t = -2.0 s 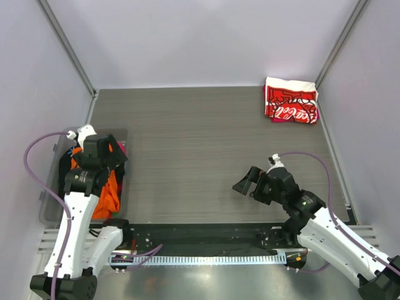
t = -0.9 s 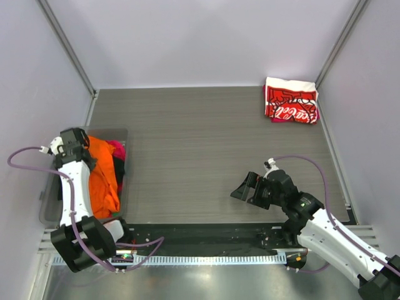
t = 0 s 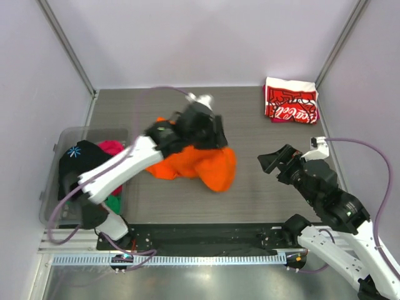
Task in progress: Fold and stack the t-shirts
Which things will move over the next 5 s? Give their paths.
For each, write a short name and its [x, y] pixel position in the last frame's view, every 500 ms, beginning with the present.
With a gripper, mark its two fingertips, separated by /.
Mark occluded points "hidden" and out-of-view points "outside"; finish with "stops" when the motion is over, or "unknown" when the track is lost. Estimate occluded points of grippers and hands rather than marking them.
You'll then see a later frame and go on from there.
orange t-shirt: [194, 159] [202, 164] [203, 164] [204, 162] [208, 162] [208, 164] [205, 170] stops
robot's left gripper: [212, 142]/[226, 142] [183, 152]/[201, 149] [146, 170]/[159, 164] [144, 169]/[153, 162] [153, 162]/[165, 153] [171, 174]/[171, 174] [155, 202]/[165, 196] [152, 201]/[163, 195] [142, 155]/[158, 145] [160, 127]/[169, 122] [172, 125]/[180, 121]
robot's right gripper: [259, 156]/[277, 164] [244, 187]/[264, 194] [238, 192]/[258, 200] [261, 181]/[266, 185] [259, 158]/[275, 169] [253, 156]/[267, 166] [249, 154]/[263, 162] [234, 145]/[244, 147] [247, 142]/[247, 142] [252, 136]/[252, 136] [253, 147]/[254, 147]

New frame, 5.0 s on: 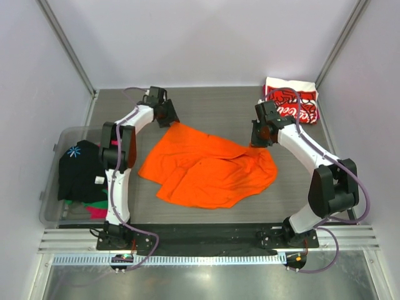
orange t-shirt: [206, 169] [207, 170] [204, 170] [203, 169] [203, 169] [202, 168] [209, 147] [239, 123] [233, 154] [230, 162] [232, 163]
robot's left gripper: [172, 125]/[179, 121] [174, 125]/[174, 125] [148, 136]/[148, 136] [149, 140]/[149, 140] [149, 144]/[149, 144] [147, 140]/[147, 140] [137, 105]/[137, 105] [107, 98]/[107, 98] [118, 79]/[118, 79] [143, 114]/[151, 108] [151, 132]/[162, 125]
robot's right gripper: [253, 146]/[254, 146] [249, 145]/[267, 149] [252, 147]/[267, 154] [255, 134]/[268, 140] [251, 136]/[259, 139] [253, 139]/[253, 139] [275, 84]/[275, 84] [348, 95]/[348, 95] [361, 41]/[361, 41] [261, 76]/[282, 78] [260, 98]/[281, 104]

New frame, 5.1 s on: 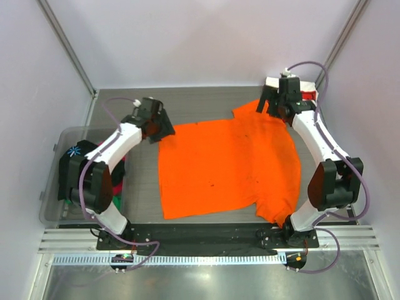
orange t-shirt: [233, 164] [227, 161] [212, 153] [208, 150] [208, 150] [208, 150] [208, 150] stops
robot's left gripper: [162, 139]/[174, 134] [170, 154]/[181, 150] [149, 140]/[159, 135] [153, 142]/[166, 138] [146, 174]/[159, 170] [145, 183]/[158, 178] [142, 193]/[153, 187] [142, 202]/[151, 197] [148, 203]/[152, 200] [151, 200]/[151, 200] [148, 194]/[148, 194]
robot's right gripper: [259, 109]/[279, 115] [244, 140]/[263, 145] [225, 125]/[242, 130] [232, 128]/[252, 133] [251, 190]/[269, 200] [251, 203]/[256, 206] [266, 189]/[266, 189] [272, 190]/[272, 191] [272, 190]/[272, 191] [272, 190]/[272, 191] [269, 195]/[270, 195]

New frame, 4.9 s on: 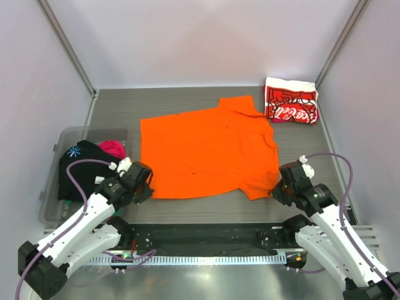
orange t-shirt: [210, 151] [209, 151] [208, 146] [209, 143] [209, 142] [209, 142] [209, 142] [210, 141] [214, 146] [220, 157] [221, 158]
robot's left gripper: [150, 193]/[150, 193] [146, 193]/[146, 193] [145, 177]/[145, 177] [143, 171]/[143, 171] [145, 162]/[148, 159] [141, 167]/[154, 158] [147, 183]/[158, 175] [152, 176]/[154, 174] [152, 174]/[152, 174] [150, 188]/[153, 185] [141, 170]/[157, 162]
robot's right gripper: [270, 194]/[271, 194] [271, 186]/[272, 186] [263, 148]/[263, 148] [258, 126]/[259, 126] [242, 116]/[262, 117] [265, 146]/[283, 152] [267, 160]/[279, 166] [272, 155]/[273, 156] [290, 156]/[291, 156] [290, 170]/[298, 177] [275, 141]/[293, 152]

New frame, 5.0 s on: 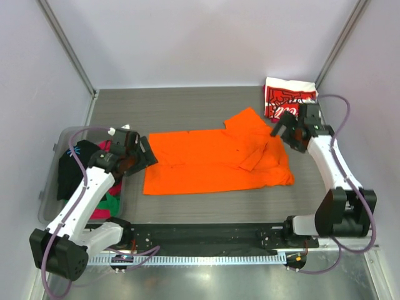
orange t-shirt: [221, 158] [221, 158] [221, 158] [221, 159] [220, 159] [220, 160] [220, 160] [220, 160] [219, 161] [219, 167] [219, 171]
robot's left gripper: [140, 169]/[156, 161] [133, 167]/[151, 161] [133, 168]/[150, 163] [133, 169]/[151, 163] [141, 151]/[157, 146] [145, 139]/[154, 135] [149, 135]/[154, 133] [153, 132]/[153, 132] [147, 135]/[147, 135] [144, 148]/[144, 148] [144, 162]/[145, 162]
robot's right gripper: [272, 136]/[291, 147] [242, 106]/[259, 111] [242, 108]/[257, 110] [249, 110]/[249, 110] [266, 114]/[266, 114] [264, 117]/[264, 117] [261, 118]/[261, 118] [260, 118]/[260, 118] [268, 126]/[268, 126] [278, 148]/[278, 148] [283, 163]/[286, 165]

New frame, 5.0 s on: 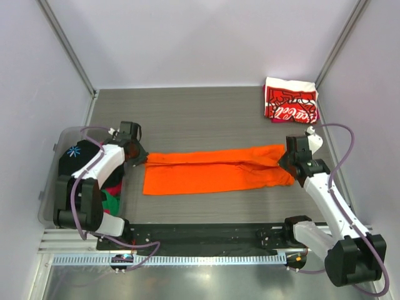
orange t-shirt: [219, 171] [219, 171] [217, 171] [203, 160] [215, 159] stops
robot's left gripper: [145, 161]/[145, 161] [142, 163]/[154, 155] [163, 171]/[175, 167] [171, 184]/[183, 180] [214, 203]/[226, 198] [212, 197]/[229, 194] [186, 192]/[204, 190] [179, 208]/[193, 205] [185, 212]/[197, 209] [192, 214]/[201, 211] [198, 215]/[199, 215]
robot's right gripper: [284, 162]/[285, 163] [272, 158]/[289, 172] [248, 160]/[266, 171] [225, 127]/[241, 135] [208, 104]/[222, 111] [208, 101]/[222, 108] [224, 100]/[239, 109] [235, 194]/[254, 199] [234, 210]/[246, 213] [231, 212]/[240, 215] [236, 215]/[244, 218]

